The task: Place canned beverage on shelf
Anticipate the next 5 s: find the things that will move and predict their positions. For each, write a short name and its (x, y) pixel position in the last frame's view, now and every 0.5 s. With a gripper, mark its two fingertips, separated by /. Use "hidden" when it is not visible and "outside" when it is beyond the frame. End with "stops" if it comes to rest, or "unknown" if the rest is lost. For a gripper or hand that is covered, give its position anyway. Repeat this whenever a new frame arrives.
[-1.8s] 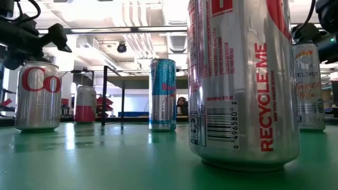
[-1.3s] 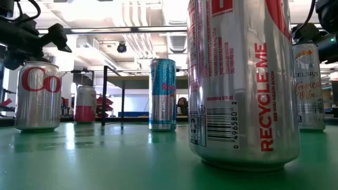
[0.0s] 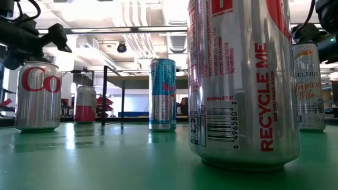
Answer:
robot's right gripper: (279, 72)/(287, 70) (279, 72)/(287, 70) (277, 71)/(286, 71) (263, 69)/(269, 73) (252, 48)/(257, 52) (251, 50)/(258, 53) (253, 53)/(262, 55) (255, 60)/(265, 61) (249, 58)/(259, 61) stops

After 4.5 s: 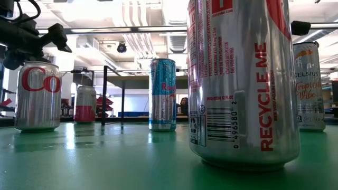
robot's right gripper: (248, 59)/(258, 62) (249, 60)/(260, 63) (248, 60)/(258, 62) (246, 60)/(264, 64) (241, 60)/(264, 66) (241, 61)/(262, 66) (239, 72)/(258, 77) (240, 79)/(258, 81) (237, 82)/(255, 84) (235, 86)/(253, 88) (237, 90)/(254, 92)

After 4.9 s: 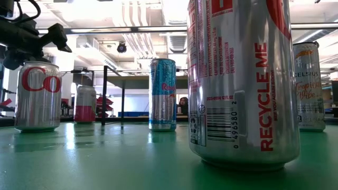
robot's right gripper: (236, 90)/(254, 91) (235, 90)/(249, 92) (243, 83)/(257, 85) (249, 63)/(266, 66) (229, 57)/(246, 62) (194, 64)/(210, 70) (178, 73)/(194, 78) (176, 76)/(192, 81) (178, 76)/(200, 82) (201, 52)/(227, 55) (243, 54)/(273, 55)

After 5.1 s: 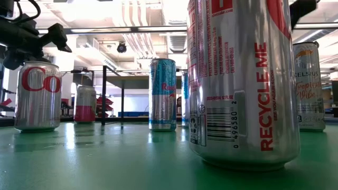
robot's right gripper: (250, 55)/(283, 55) (271, 60)/(312, 59) (274, 63)/(319, 61) (276, 68)/(314, 65) (263, 64)/(292, 65) (231, 68)/(253, 70) (213, 75)/(233, 77) (208, 75)/(228, 78) (206, 71)/(233, 76) (226, 46)/(258, 54) (296, 10)/outside

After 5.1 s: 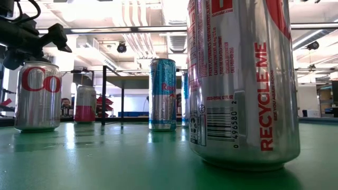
robot's right gripper: (315, 0)/outside outside outside outside outside outside (294, 1)/(313, 19) (238, 29)/(244, 43) (243, 51)/(233, 59) (238, 57)/(225, 65) (229, 58)/(221, 68)

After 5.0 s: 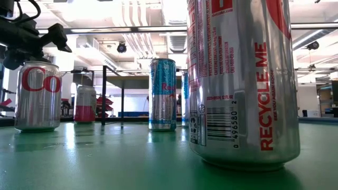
robot's right gripper: (229, 58)/(221, 68) (207, 47)/(217, 57) (192, 41)/(224, 53) (194, 36)/(226, 46) (201, 37)/(230, 44) (208, 48)/(238, 53) (211, 62)/(240, 64) (205, 62)/(233, 65) (208, 75)/(236, 76) (207, 82)/(235, 84) (208, 83)/(229, 84)

